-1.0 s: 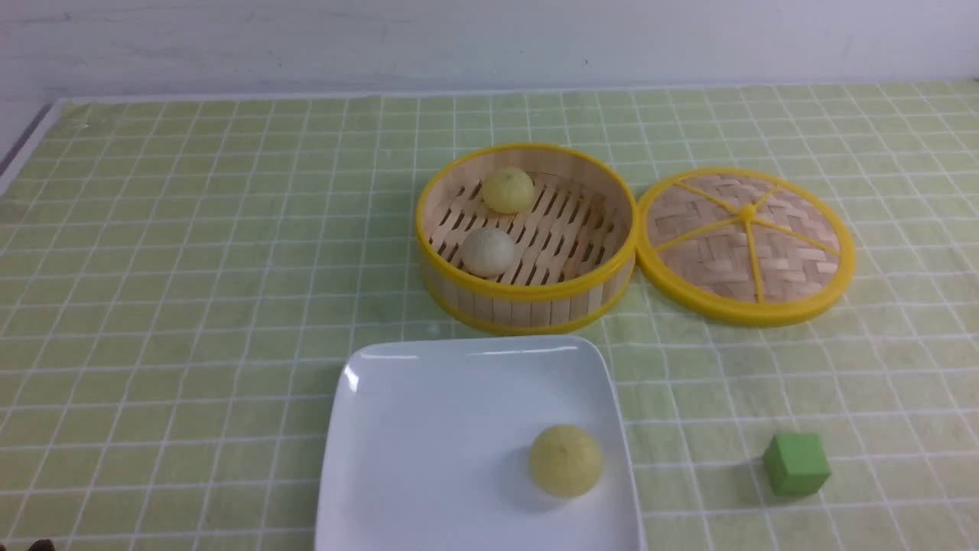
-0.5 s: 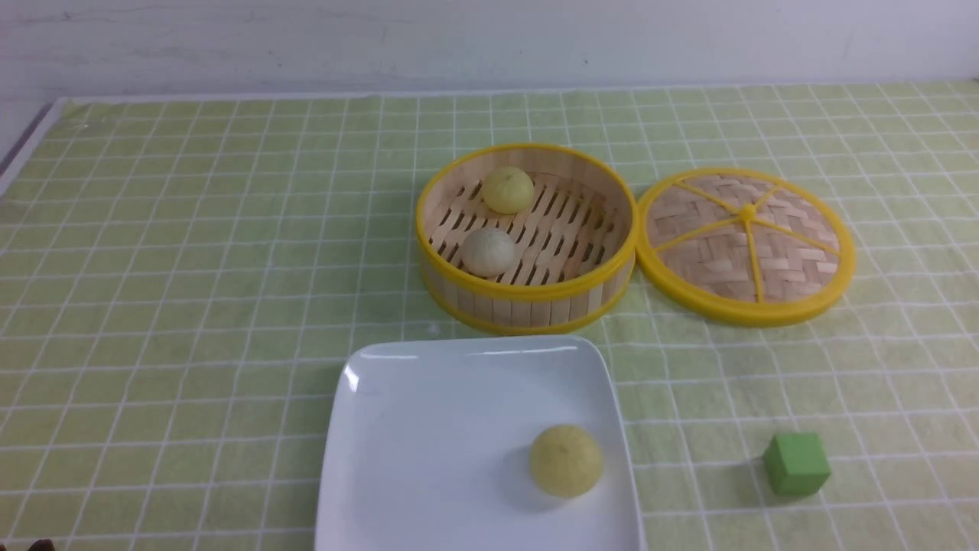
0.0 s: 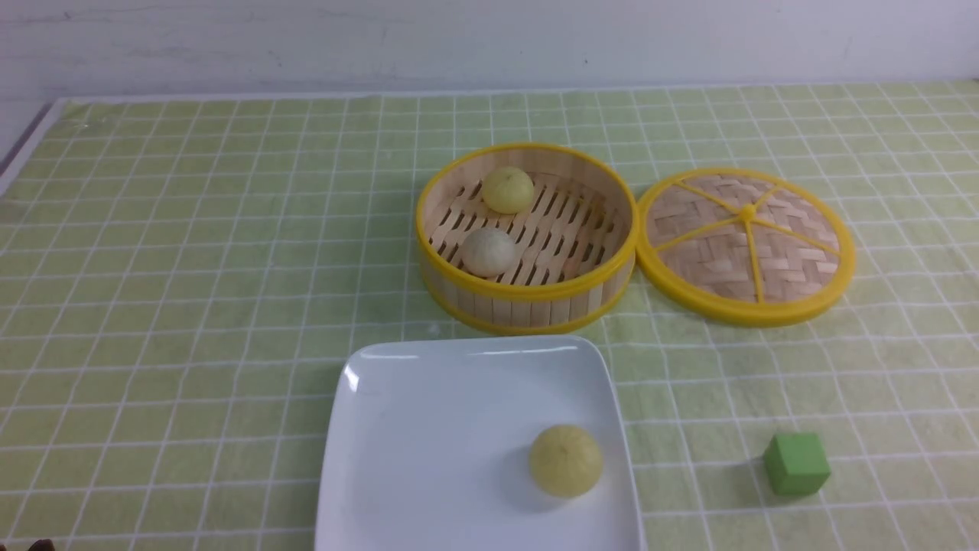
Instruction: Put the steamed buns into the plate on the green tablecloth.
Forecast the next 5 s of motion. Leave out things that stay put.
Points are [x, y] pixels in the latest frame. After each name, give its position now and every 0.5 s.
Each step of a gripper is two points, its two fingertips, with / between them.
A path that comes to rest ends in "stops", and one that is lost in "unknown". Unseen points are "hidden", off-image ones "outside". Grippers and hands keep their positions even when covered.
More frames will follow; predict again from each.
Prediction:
grey-white steamed bun: [488, 251] [488, 251] [488, 251] [488, 251] [488, 251] [488, 250] [480, 257] [450, 321] [462, 417] stops
robot's left gripper: outside [118, 545]/[122, 519] [43, 450]/[44, 449] [283, 305]/[288, 303] [441, 240]/[481, 240] [461, 235]/[501, 235] [480, 208]/[483, 208] [441, 356]/[446, 356] [434, 360]/[489, 361] [483, 151]/[484, 151] [481, 194]/[528, 190]

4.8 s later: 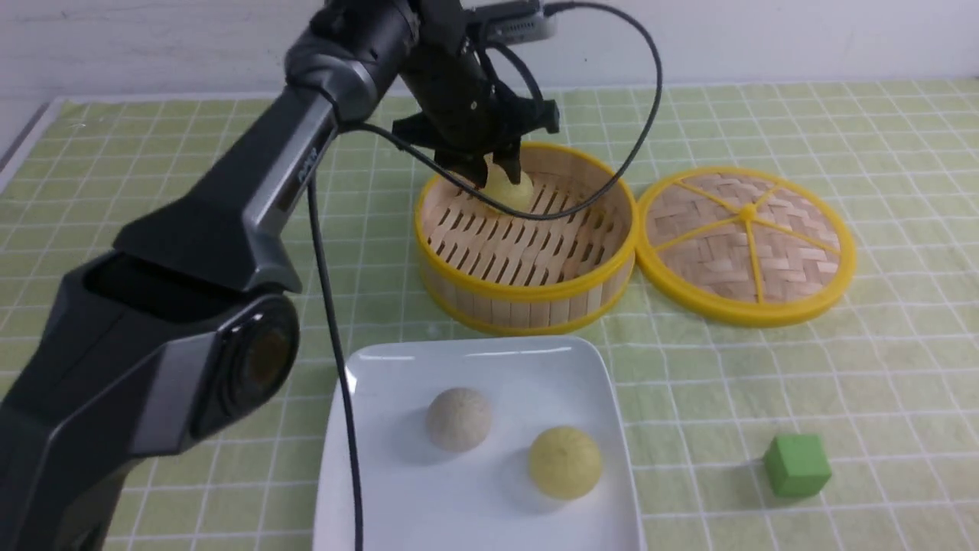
yellow steamed bun: [508, 190] [508, 195] [482, 152] [434, 195] [413, 422] [397, 466] stops
robot's left gripper: [487, 177]/[517, 174] [482, 212]/[516, 212] [481, 192]/[484, 192] [444, 146]/[446, 147] [399, 478]/[404, 478] [393, 450]/[450, 450] [307, 369]/[307, 369] [321, 459]/[321, 459] [229, 420]/[232, 420] outside outside

